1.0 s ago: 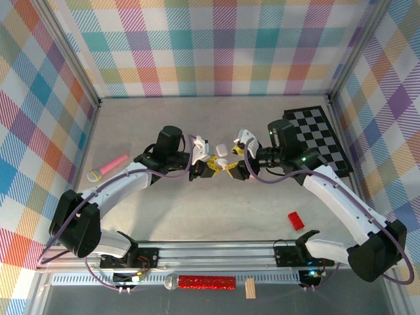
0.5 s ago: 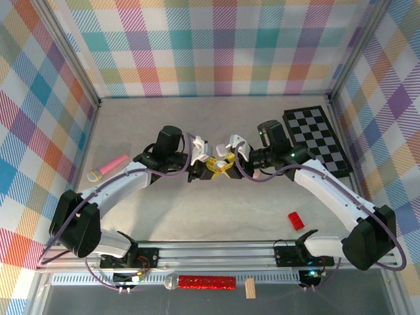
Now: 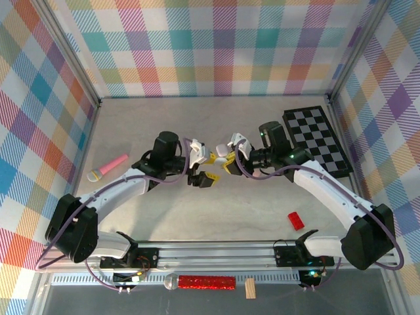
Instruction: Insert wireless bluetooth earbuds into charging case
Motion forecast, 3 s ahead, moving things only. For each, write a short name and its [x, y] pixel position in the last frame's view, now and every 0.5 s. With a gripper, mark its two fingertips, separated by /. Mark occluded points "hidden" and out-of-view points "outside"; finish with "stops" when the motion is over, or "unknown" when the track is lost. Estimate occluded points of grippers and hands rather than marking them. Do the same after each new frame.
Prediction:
round white earbud case: [221, 162] [225, 166] [229, 170] stops
robot's left gripper: [219, 161]/[220, 178] [209, 159]/[216, 182] [208, 158]/[216, 181] [177, 145]/[195, 161] [139, 153]/[161, 156] [135, 150]/[157, 151] [135, 152]/[157, 152]
robot's right gripper: [226, 162]/[227, 158] [232, 158]/[234, 158] [230, 169]/[235, 170] [241, 148]/[261, 145] [285, 150]/[309, 150] [280, 150]/[302, 149] [280, 149]/[302, 149]

